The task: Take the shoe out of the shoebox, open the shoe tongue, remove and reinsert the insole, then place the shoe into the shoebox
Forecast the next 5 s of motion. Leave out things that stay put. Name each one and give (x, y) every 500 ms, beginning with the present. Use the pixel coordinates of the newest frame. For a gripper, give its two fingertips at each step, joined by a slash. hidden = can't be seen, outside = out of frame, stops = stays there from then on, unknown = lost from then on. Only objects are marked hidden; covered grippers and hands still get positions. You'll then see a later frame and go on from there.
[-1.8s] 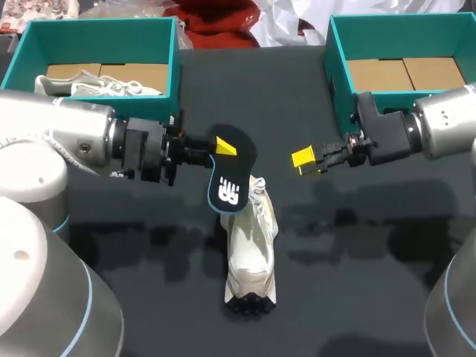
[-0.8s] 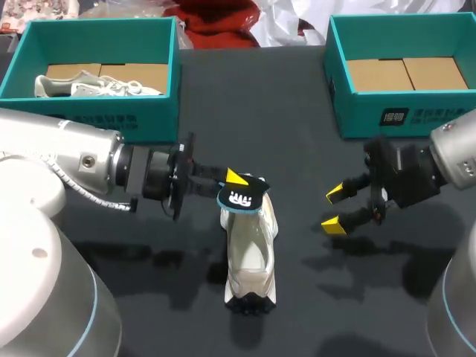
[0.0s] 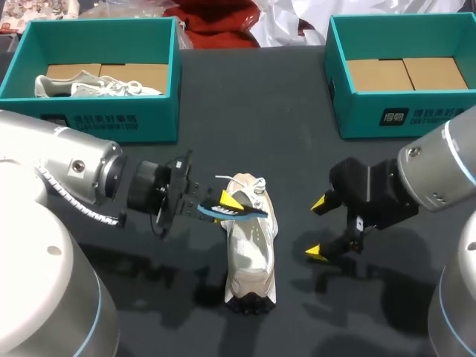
black insole with blue edge: (234, 210) (231, 222) (223, 249) (224, 255) (225, 261) (225, 266) (227, 267) (221, 267) (209, 266) (218, 263) (227, 259)
robot's left gripper: (242, 213)/(241, 216) (243, 224)/(243, 227) (239, 251)/(239, 254) (242, 254)/(242, 257) (242, 261)/(242, 264) (241, 265)/(241, 268) (245, 267)/(245, 270) (239, 264)/(239, 268) (228, 263)/(228, 266) (230, 266)/(230, 269) (242, 264)/(242, 267)
robot's right gripper: (310, 255)/(315, 216) (309, 268)/(310, 227) (302, 283)/(299, 241) (292, 282)/(288, 241) (286, 285)/(282, 244) (280, 285)/(275, 244) (276, 286)/(270, 245) (275, 286)/(269, 245) (280, 284)/(276, 243) (282, 284)/(279, 243) (282, 284)/(280, 243)

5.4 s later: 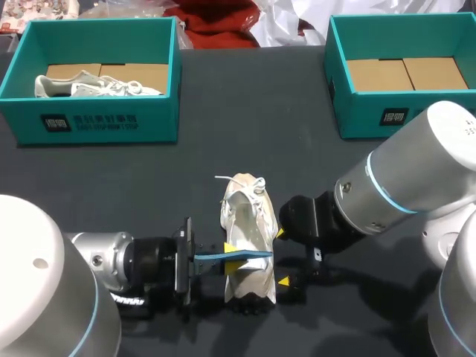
black insole with blue edge: (234, 256) (238, 255) (241, 253) (245, 251) (248, 248) (250, 249) (252, 251) (251, 249) (247, 240) stops
robot's left gripper: (247, 258)/(247, 261) (246, 254)/(246, 256) (247, 255)/(247, 258) (245, 252)/(246, 255) (251, 250)/(251, 253) (252, 244)/(253, 253) (256, 244)/(257, 258) (261, 252)/(261, 255) (257, 249)/(257, 252) (260, 245)/(261, 252) (263, 241)/(264, 255)

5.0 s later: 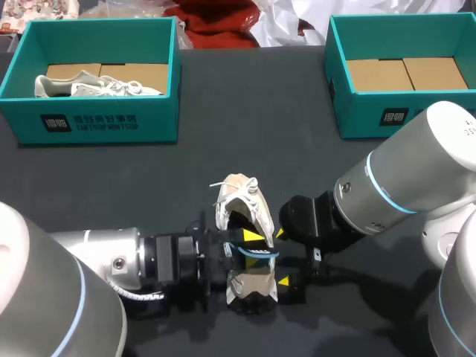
black insole with blue edge: (248, 237) (246, 235) (247, 230) (246, 232) (245, 230) stops
robot's left gripper: (263, 241)/(264, 255) (257, 249)/(257, 251) (261, 245)/(261, 247) (258, 242)/(259, 256) (252, 253)/(252, 256) (261, 242)/(261, 248) (257, 239)/(256, 259) (249, 253)/(248, 255) (259, 247)/(259, 251) (255, 243)/(254, 260) (248, 254)/(247, 257)

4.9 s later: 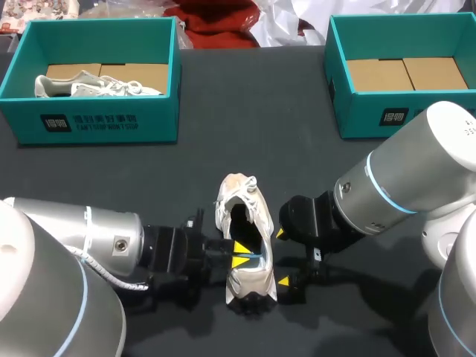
robot's left gripper: (247, 256)/(247, 258) (259, 246)/(257, 256) (251, 243)/(248, 255) (253, 249)/(246, 264) (234, 250)/(225, 266) (202, 240)/(191, 254) (157, 223)/(147, 233) (141, 221)/(141, 221) (163, 223)/(163, 223) (188, 221)/(188, 221) (212, 221)/(212, 221)
robot's right gripper: (282, 284)/(280, 243) (282, 284)/(280, 243) (282, 284)/(280, 243) (283, 284)/(281, 243) (309, 281)/(305, 240) (328, 274)/(321, 231) (343, 272)/(338, 230) (359, 273)/(354, 230) (363, 274)/(358, 230) stops

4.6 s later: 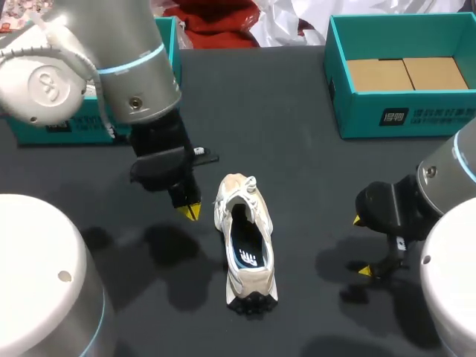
robot's left gripper: (194, 217)/(194, 217) (217, 224)/(217, 224) (231, 246)/(231, 246) (232, 259)/(232, 259) (237, 258)/(237, 258) (240, 272)/(240, 272) (241, 266)/(241, 266) (228, 270)/(228, 270) (245, 269)/(245, 269) (231, 277)/(231, 277) (247, 270)/(247, 270)
robot's right gripper: (363, 273)/(358, 230) (368, 270)/(361, 226) (382, 263)/(374, 220) stops

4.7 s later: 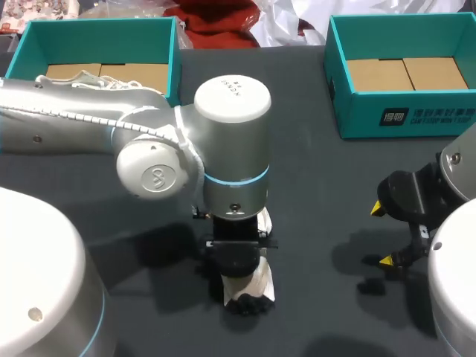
robot's left gripper: (236, 281)/(236, 281) (252, 267)/(252, 267) (246, 252)/(246, 252) (256, 250)/(234, 254) (268, 241)/(225, 248) (267, 228)/(224, 234) (262, 204)/(220, 213) (250, 189)/(228, 194) (244, 211)/(234, 213) (252, 229)/(240, 231) (247, 240)/(236, 242)

